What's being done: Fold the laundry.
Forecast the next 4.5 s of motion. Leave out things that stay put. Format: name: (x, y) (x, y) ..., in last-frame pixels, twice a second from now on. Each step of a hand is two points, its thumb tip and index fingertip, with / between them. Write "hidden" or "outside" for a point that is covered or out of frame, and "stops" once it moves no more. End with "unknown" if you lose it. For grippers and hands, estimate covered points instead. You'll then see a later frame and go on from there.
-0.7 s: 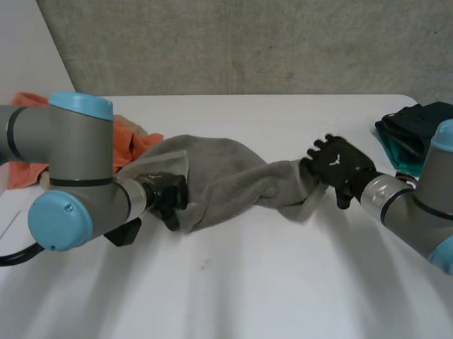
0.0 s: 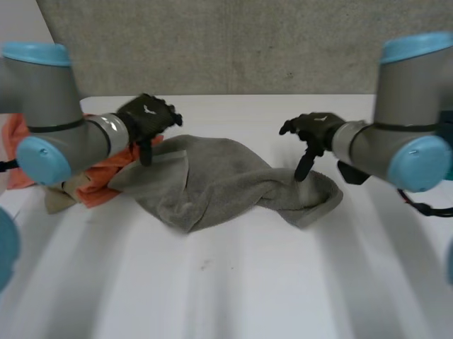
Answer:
gray towel: (219, 183) (217, 109) (214, 35) (228, 151) (247, 174) (246, 191) (245, 207) (247, 71) (245, 73) (248, 176)
left robot hand: (146, 163)/(179, 123) outside outside (120, 130)/(125, 118) (117, 132)/(122, 118) (108, 155)/(118, 141) (99, 178)/(114, 164) (93, 28)/(100, 15) (82, 80)/(92, 68) (88, 215)/(105, 198)
right robot hand: (299, 178)/(281, 133) outside outside (320, 166)/(305, 139) (317, 198)/(297, 170) (349, 194)/(327, 170) (381, 189)/(357, 170) outside outside (405, 220)/(383, 202)

